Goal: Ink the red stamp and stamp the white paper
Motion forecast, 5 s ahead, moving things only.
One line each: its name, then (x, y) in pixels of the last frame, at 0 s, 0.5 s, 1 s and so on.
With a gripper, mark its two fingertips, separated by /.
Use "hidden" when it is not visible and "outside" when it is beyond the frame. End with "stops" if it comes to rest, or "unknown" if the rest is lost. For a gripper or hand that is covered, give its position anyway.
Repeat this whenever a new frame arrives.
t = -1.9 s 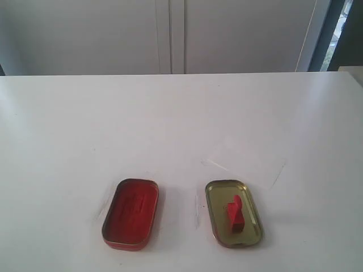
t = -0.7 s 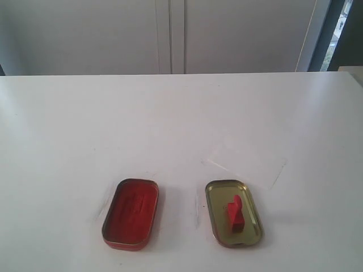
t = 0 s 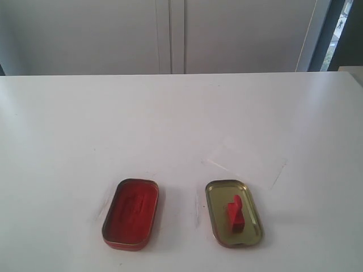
robot's right gripper: outside outside outside outside outside (356, 150)/(357, 150) (269, 171)/(269, 171) (234, 176)/(234, 176) (232, 191)/(232, 191) (229, 191)/(244, 191) (232, 198)/(249, 198)

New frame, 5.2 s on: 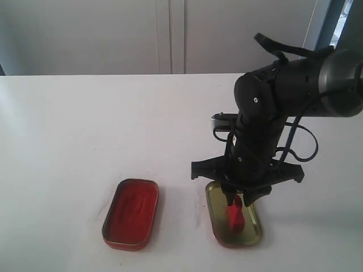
red stamp: (235, 214) (235, 214) (235, 214) (235, 214) (235, 215) (236, 203) (237, 202) (226, 177) (201, 168) (162, 173) (117, 180)
robot's right gripper: (229, 203)/(246, 203) (229, 211)/(246, 212) (226, 212)/(243, 212) (230, 216)/(239, 216) (231, 216)/(240, 216) (231, 207)/(240, 207) (233, 208)/(242, 207) (222, 181)/(230, 178) (200, 171)/(207, 167) (153, 172)/(159, 167) (117, 187)/(121, 180)

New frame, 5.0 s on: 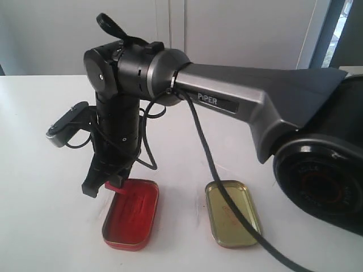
red stamp: (117, 180) (123, 180) (131, 185) (133, 193) (136, 203) (136, 203) (136, 203) (136, 203) (136, 202) (138, 198) (136, 193)
red ink pad tin: (130, 214) (130, 214) (130, 214) (130, 214) (130, 214) (130, 214) (130, 214) (130, 214) (131, 214) (134, 211) (132, 206)
robot's right gripper: (117, 187)/(121, 180) (123, 188)/(127, 181) (132, 194)/(136, 187) (133, 199)/(138, 192) (139, 216)/(143, 209) (139, 221)/(143, 214) (139, 221)/(143, 215) (136, 215)/(140, 209) (135, 211)/(140, 204) (136, 203)/(140, 197) (133, 198)/(137, 192)

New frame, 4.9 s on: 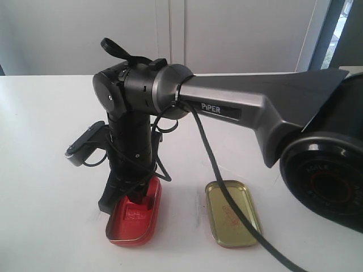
red stamp: (138, 197) (128, 178) (127, 178) (126, 177) (148, 174) (183, 167) (219, 161) (252, 152) (254, 152) (260, 148) (250, 155)
red ink pad tin: (134, 210) (123, 192) (127, 199) (127, 204) stops
robot's right gripper: (136, 203)/(140, 197) (126, 184)/(130, 178) (126, 183)/(130, 178) (126, 183)/(130, 177) (126, 183)/(130, 177) (156, 168)/(160, 164) (208, 162)/(213, 158) (250, 155)/(255, 152) (249, 154)/(253, 151) (255, 151)/(260, 149) (246, 158)/(251, 156)

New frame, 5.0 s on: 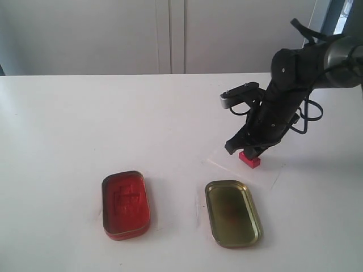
red stamp: (250, 155) (248, 152) (247, 152) (247, 152) (247, 152) (247, 152) (247, 152) (247, 152) (249, 158) (252, 162) (254, 145)
white paper: (247, 162) (247, 162) (246, 160) (246, 160) (246, 160) (246, 160) (246, 160) (246, 160) (248, 165) (252, 169) (252, 169)
robot's right gripper: (246, 158)/(251, 156) (244, 155)/(248, 152) (242, 159)/(247, 157) (243, 167)/(248, 164) (243, 168)/(248, 166) (243, 168)/(248, 166) (243, 167)/(248, 165) (243, 164)/(248, 162) (245, 164)/(250, 162) (248, 165)/(253, 163) (248, 152)/(253, 150)

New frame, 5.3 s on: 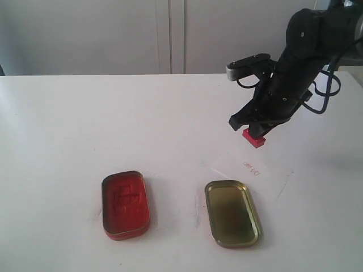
red stamp: (255, 134) (257, 135) (234, 124) (212, 132) (191, 142) (176, 165) (168, 179) (170, 174) (167, 174) (167, 176) (168, 177)
robot's right gripper: (251, 138)/(256, 136) (252, 138)/(258, 136) (230, 125)/(235, 124) (206, 126)/(211, 125) (188, 142)/(192, 142) (172, 168)/(176, 168) (166, 179)/(170, 179) (168, 170)/(171, 171) (163, 173)/(167, 175) (163, 172)/(166, 174) (160, 168)/(169, 176)

